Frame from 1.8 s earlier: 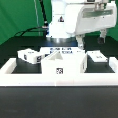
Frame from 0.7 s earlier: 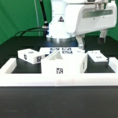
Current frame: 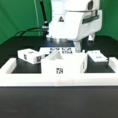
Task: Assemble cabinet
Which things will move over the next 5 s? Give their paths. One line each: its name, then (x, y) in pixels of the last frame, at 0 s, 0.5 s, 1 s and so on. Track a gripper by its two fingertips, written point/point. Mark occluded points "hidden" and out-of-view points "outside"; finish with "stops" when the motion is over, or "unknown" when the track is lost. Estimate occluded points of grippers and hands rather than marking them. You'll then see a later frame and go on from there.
white cabinet body: (64, 64) (64, 64) (64, 64) (64, 64) (64, 64) (64, 64) (64, 64) (68, 64) (74, 65) (81, 65) (87, 65)
gripper: (80, 52)/(90, 46) (77, 55)/(82, 48) (76, 56)/(81, 49) (75, 59)/(80, 52) (77, 62)/(82, 55) (78, 60)/(80, 58) (79, 59)/(79, 58) (80, 59)/(80, 59) (81, 59)/(81, 59) (85, 59)/(85, 59) (93, 59)/(93, 58)

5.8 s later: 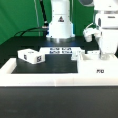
gripper: (103, 58)/(102, 58) (103, 59)/(101, 55) (101, 50)/(97, 44) (97, 50)/(94, 44) (98, 51)/(92, 45) (97, 53)/(91, 46) (96, 55)/(91, 48) (94, 53)/(91, 50) (92, 52)/(92, 52) (92, 52)/(91, 52) (99, 52)/(93, 46)

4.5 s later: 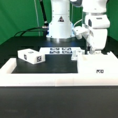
white cabinet door panel: (98, 56) (98, 56) (98, 56) (98, 56) (98, 55) (97, 53) (97, 46) (97, 47) (99, 49) (100, 48) (99, 48)
gripper: (92, 52)/(91, 52) (99, 52)/(93, 46) (105, 53)/(97, 47) (101, 55)/(96, 50) (98, 54)/(97, 53) (97, 52)/(97, 52) (97, 44)/(96, 43) (97, 46)/(97, 46) (98, 47)/(98, 46) (99, 46)/(99, 46) (99, 46)/(99, 46)

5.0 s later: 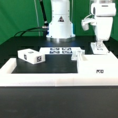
white cabinet door panel: (99, 48) (100, 50) (101, 51) (102, 53) (104, 55) (105, 58) stops
gripper: (99, 46)/(99, 46) (100, 47)/(100, 47) (100, 48)/(100, 48) (102, 50)/(102, 50) (104, 54)/(103, 53) (105, 56)/(105, 55) (105, 57)/(105, 56) (106, 57)/(104, 55) (104, 53)/(101, 47) (88, 38)/(88, 34) (82, 45)/(83, 41)

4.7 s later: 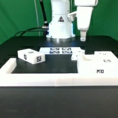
white cabinet door panel: (78, 55) (78, 55) (78, 55) (78, 55) (78, 55) (78, 55) (82, 49) (87, 46) (87, 46) (86, 48) (86, 49)
gripper: (84, 40)/(85, 36) (82, 47)/(83, 42) (79, 51)/(81, 46) (79, 54)/(80, 49) (80, 53)/(80, 51) (79, 52)/(79, 52) (83, 46)/(83, 46) (88, 43)/(88, 42) (89, 43)/(89, 42) (88, 45)/(88, 44) (87, 46)/(87, 45)

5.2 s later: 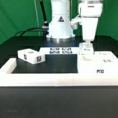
white cabinet door panel: (86, 49) (87, 50) (86, 49) (85, 49) (85, 49) (84, 49) (84, 48) (84, 49) (85, 49) (85, 50) (87, 51)
gripper: (88, 46)/(88, 45) (88, 46)/(87, 46) (87, 46)/(87, 45) (86, 46)/(86, 46) (85, 46)/(85, 45) (85, 46)/(84, 45) (85, 45)/(84, 44) (85, 45)/(85, 45) (85, 46)/(85, 45) (85, 46)/(85, 45) (87, 48)/(87, 47)

